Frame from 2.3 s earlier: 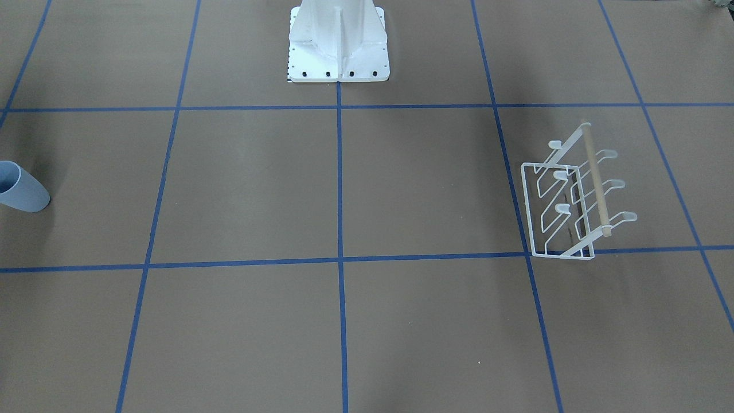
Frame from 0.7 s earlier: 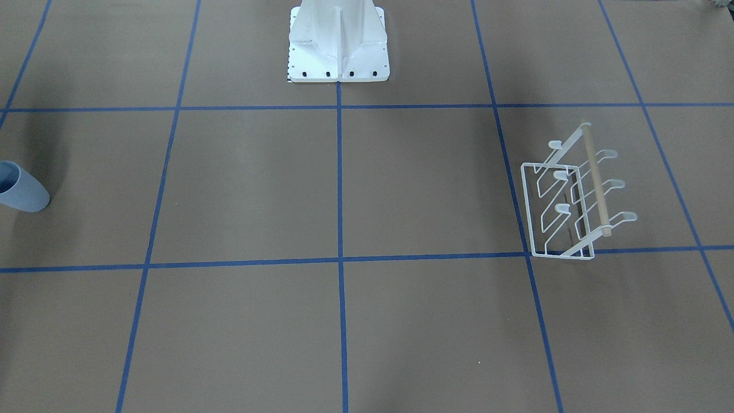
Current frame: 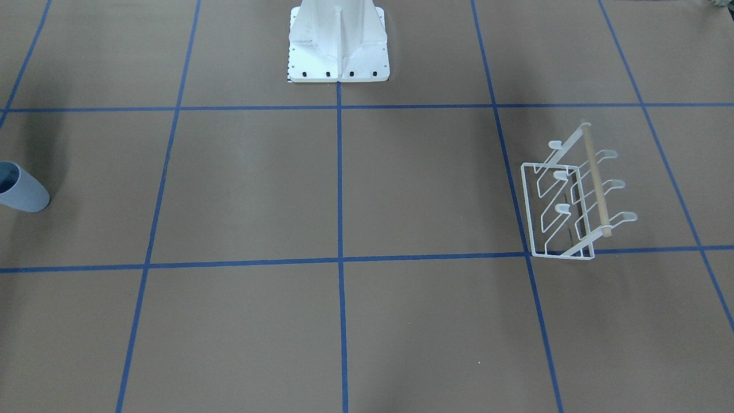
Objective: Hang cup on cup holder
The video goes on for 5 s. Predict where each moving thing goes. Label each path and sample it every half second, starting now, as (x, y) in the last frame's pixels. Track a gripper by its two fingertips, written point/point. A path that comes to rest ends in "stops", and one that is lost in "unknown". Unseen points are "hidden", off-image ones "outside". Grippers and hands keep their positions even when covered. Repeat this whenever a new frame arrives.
light blue cup: (21, 187) (21, 187) (23, 186) (60, 174) (111, 157) (162, 140) (201, 109) (247, 62) (281, 22) (274, 5) hidden
robot's left gripper: outside outside outside outside outside/(716, 128) (696, 139)/(661, 127) (617, 131)/(589, 112) (520, 103)/(494, 74) (401, 49)/(375, 4) (371, 25)/outside (350, 13)/outside
robot's right gripper: outside (4, 183)/outside (3, 189)/(0, 190) (32, 185)/(30, 186) (68, 184)/(66, 185) (135, 156)/(134, 157) (212, 114)/(211, 116) (257, 71)/(257, 74) (273, 36)/(273, 39) (266, 13)/(267, 16) outside

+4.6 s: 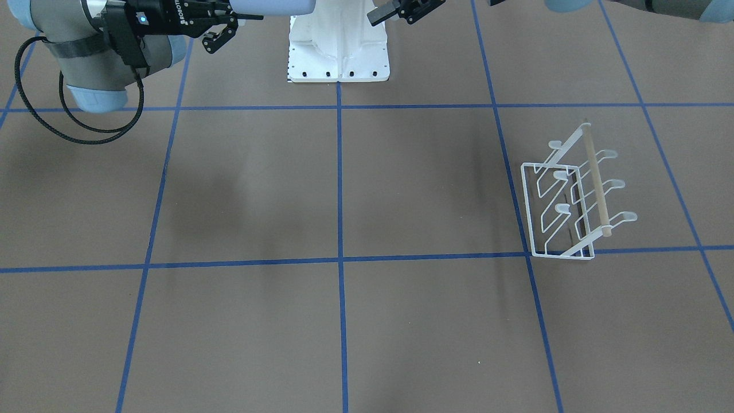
robot's left gripper: (367, 24)/outside (346, 10)/outside (337, 3)/outside outside outside outside outside outside outside outside outside
robot's right gripper: (266, 8)/(266, 11) outside outside outside outside outside outside outside outside outside/(280, 11) outside/(253, 42)

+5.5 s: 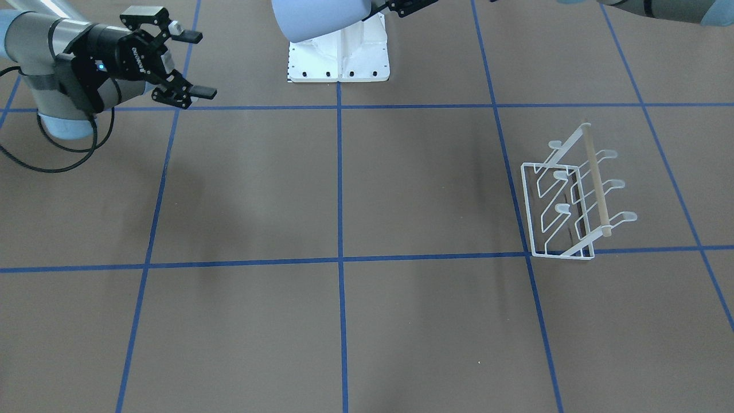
light blue cup: (321, 10) (377, 75) (420, 110) (463, 145) (512, 170) (555, 185) (577, 194) (581, 198) (585, 203) (580, 206) (570, 209)
robot's left gripper: (353, 15)/outside (413, 81)/(385, 55) (472, 126)/(440, 108) (509, 151)/(473, 141) (539, 163)/(500, 155) (583, 176)/(541, 169) (607, 194)/(566, 188) (612, 202)/(571, 197) (612, 200)/(572, 196) (607, 201)/(568, 197) (601, 202)/(563, 198)
robot's right gripper: (200, 45)/(215, 97) (118, 164)/(108, 204) (18, 260)/outside outside outside outside outside stops

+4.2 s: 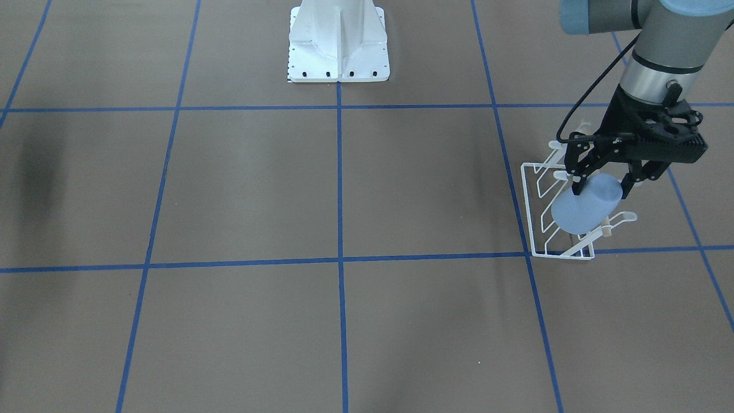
light blue cup: (586, 204) (576, 207) (567, 211) (558, 214) (550, 221) stops
robot's left gripper: (610, 200)/(571, 195) (606, 202)/(567, 198) (599, 202)/(561, 198) (593, 198)/(552, 193) (602, 190)/(552, 183) (672, 182)/(617, 174) outside/(714, 148) outside outside outside/(730, 153) outside/(730, 153)

